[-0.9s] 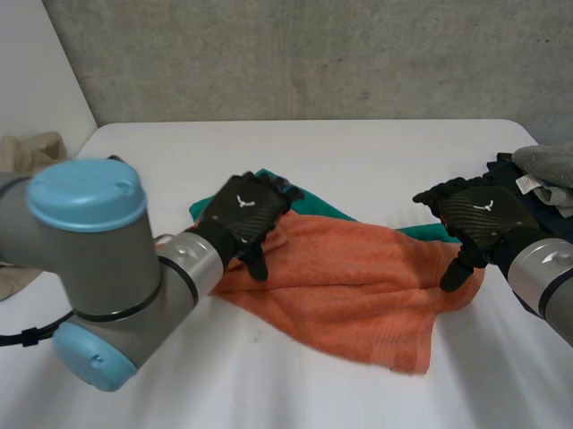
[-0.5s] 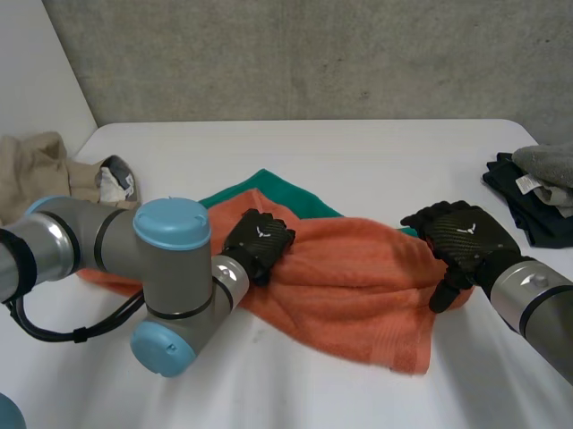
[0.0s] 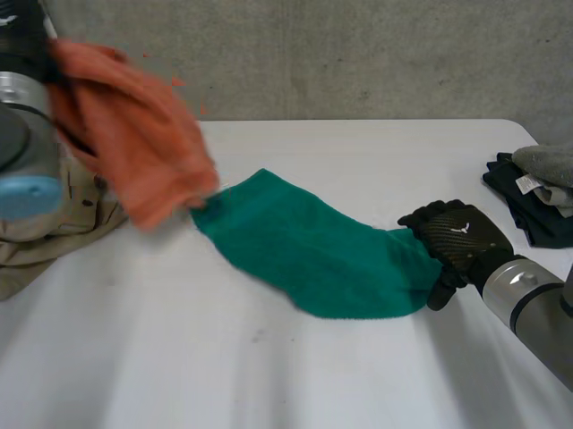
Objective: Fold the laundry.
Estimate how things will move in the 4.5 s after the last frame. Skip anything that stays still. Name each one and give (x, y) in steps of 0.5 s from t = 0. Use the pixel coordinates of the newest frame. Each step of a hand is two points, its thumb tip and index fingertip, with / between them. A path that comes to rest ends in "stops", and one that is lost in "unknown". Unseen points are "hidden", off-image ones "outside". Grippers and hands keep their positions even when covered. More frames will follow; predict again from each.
orange towel: (134, 133) (88, 180) stops
green towel: (322, 250) (322, 250) (331, 249) (334, 246) (327, 241) (322, 238) (322, 237) (322, 236) (319, 222) (316, 208)
left black-gloved robot hand: (66, 86)/(56, 52) (128, 182)/(136, 107) (193, 217)/(213, 164) (231, 233)/(255, 187) (227, 222)/(246, 161) (222, 241)/(241, 177) (218, 289)/(242, 238) (232, 273)/(251, 227) (195, 222)/(210, 185) (158, 171)/(169, 144)
right black-gloved robot hand: (433, 306)/(400, 222) (433, 294)/(397, 213) (420, 294)/(390, 238) (410, 268)/(386, 221) (404, 205)/(386, 140) (398, 216)/(382, 144) (396, 310)/(377, 248) (418, 279)/(402, 240) (442, 221)/(423, 183) (465, 163)/(443, 126)

